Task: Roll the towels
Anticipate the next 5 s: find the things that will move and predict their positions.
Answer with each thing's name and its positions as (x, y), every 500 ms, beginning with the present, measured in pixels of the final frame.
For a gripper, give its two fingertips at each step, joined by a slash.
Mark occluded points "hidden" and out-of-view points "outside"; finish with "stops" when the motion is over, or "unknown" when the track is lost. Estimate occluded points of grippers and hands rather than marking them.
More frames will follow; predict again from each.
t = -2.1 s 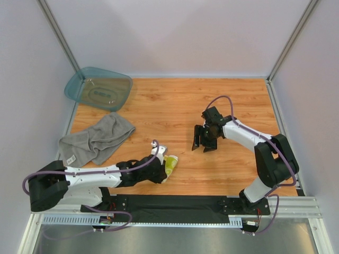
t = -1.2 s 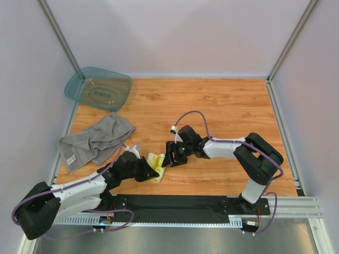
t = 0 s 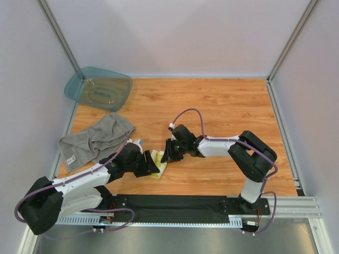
rolled yellow and white towel: (157, 164) (173, 158) (171, 157) (170, 156) (168, 155) (168, 155) hidden (177, 157) (172, 156) (163, 154) (159, 153)
robot's left gripper: (151, 173)/(159, 171) (160, 163)/(168, 166) (173, 163)/(181, 169) (173, 162)/(181, 168) (170, 162)/(178, 168) (169, 161)/(173, 163) (171, 160)/(174, 162) (172, 161)/(174, 162) (164, 163)/(167, 164) (158, 159)/(159, 158) (156, 159)/(157, 158)
robot's right gripper: (163, 161)/(165, 161) (179, 156)/(181, 156) (179, 156)/(181, 156) (179, 156)/(181, 156) (177, 155)/(179, 155) (177, 155)/(179, 155) (180, 153)/(182, 153) (186, 150)/(192, 152) (197, 148)/(204, 150) (196, 153)/(204, 155) (173, 150)/(181, 152)

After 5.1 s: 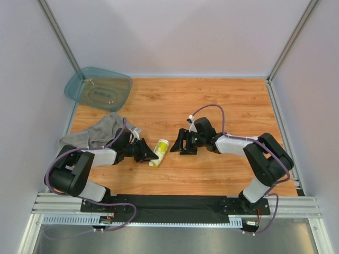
rolled yellow and white towel: (159, 153) (157, 153) (155, 154) (152, 154) (153, 154) (146, 138) (133, 110) (119, 83) (118, 86) (119, 89) (121, 91)
robot's left gripper: (156, 159)/(157, 158) (155, 159)/(156, 158) (152, 160)/(154, 158) (142, 163)/(149, 160) (147, 163)/(152, 161) (151, 161)/(151, 161) (141, 135)/(141, 135) (121, 86)/(121, 86) (117, 95)/(117, 95) (118, 94)/(118, 94) (119, 97)/(119, 97)
robot's right gripper: (171, 150)/(179, 153) (160, 150)/(166, 152) (157, 151)/(159, 151) (155, 152)/(157, 152) (155, 152)/(156, 152) (154, 151)/(158, 152) (171, 142)/(179, 144) (178, 149)/(186, 150) (180, 153)/(189, 154) stops

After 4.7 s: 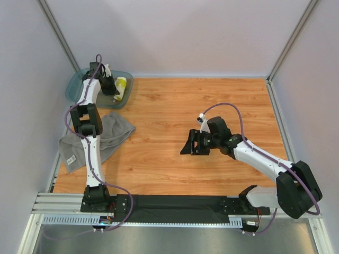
rolled yellow and white towel: (120, 88) (121, 93) (122, 94) stops
gray towel: (96, 141) (96, 141) (96, 141) (96, 141) (96, 141) (96, 141) (96, 141) (96, 141) (108, 141) (119, 141) (152, 136)
robot's left gripper: (119, 94)/(119, 94) (120, 98)/(120, 98) (118, 103)/(123, 101) (114, 103)/(124, 99) (107, 99)/(118, 94) (109, 130)/(122, 126) (113, 136)/(126, 135) (115, 134)/(128, 135) (117, 133)/(127, 134) (128, 135)/(128, 135) (187, 115)/(187, 115)
robot's right gripper: (181, 153)/(190, 153) (181, 152)/(190, 152) (182, 153)/(191, 154) (185, 154)/(193, 154) (185, 156)/(194, 156) (177, 154)/(187, 154) (177, 157)/(187, 156) (178, 157)/(188, 156) (178, 158)/(188, 157) (181, 157)/(192, 156) (212, 139)/(223, 143)

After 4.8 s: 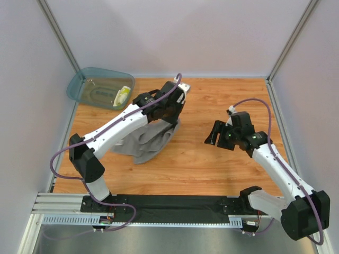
gray towel: (146, 139) (165, 130) (176, 126) (160, 145) (157, 144) (160, 138) (162, 131) stops
robot's left gripper: (175, 119)/(175, 119) (187, 117)/(187, 117) (182, 94)/(182, 94) (180, 144)/(180, 144) (147, 133)/(158, 136) (128, 151)/(139, 150) (132, 148)/(141, 146) (130, 138)/(138, 136) (127, 148)/(136, 146) (126, 146)/(135, 145) (128, 151)/(139, 149)
robot's right gripper: (205, 142)/(217, 145) (215, 138)/(227, 142) (215, 138)/(226, 141) (191, 162)/(203, 161) (182, 166)/(194, 163) (172, 158)/(183, 156) (195, 135)/(205, 136) (176, 149)/(186, 147) (167, 148)/(177, 146) (168, 149)/(173, 147) (172, 148)/(172, 148)

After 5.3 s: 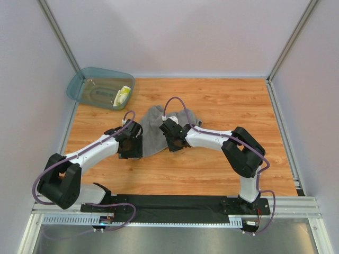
gray towel: (163, 131) (163, 130) (171, 128) (177, 127) (177, 131) (179, 148) (183, 160) (182, 155) stops
robot's left gripper: (128, 158)/(140, 157) (132, 156)/(138, 156) (136, 152)/(136, 152) (109, 103)/(109, 103) (92, 116)/(92, 116) (90, 143)/(90, 143) (106, 136)/(106, 136) (113, 120)/(116, 119) (100, 124)/(111, 119) (109, 152)/(118, 145) (117, 168)/(126, 161)
robot's right gripper: (174, 149)/(174, 149) (175, 150)/(175, 150) (193, 151)/(193, 151) (245, 123)/(245, 123) (272, 113)/(272, 113) (271, 128)/(271, 128) (258, 129)/(258, 129) (246, 117)/(252, 122) (249, 115)/(259, 125) (205, 140)/(218, 144) (194, 145)/(207, 147)

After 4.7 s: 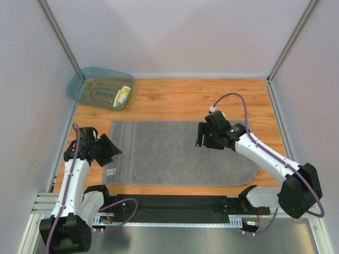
robot's left gripper: (113, 159)/(121, 152) (114, 172)/(123, 165) (103, 181)/(111, 173) (103, 184)/(109, 177) (105, 179)/(106, 178) (108, 178)/(113, 172) (115, 180)/(121, 174) (113, 185)/(120, 179) (114, 182)/(120, 178) (120, 177)/(120, 177) (122, 165)/(122, 165)
robot's right gripper: (197, 144)/(211, 146) (193, 146)/(206, 147) (191, 155)/(203, 154) (190, 156)/(203, 156) (192, 156)/(204, 156) (194, 154)/(207, 155) (198, 155)/(211, 156) (198, 158)/(211, 158) (197, 159)/(210, 160) (198, 159)/(210, 160) (218, 147)/(230, 153)

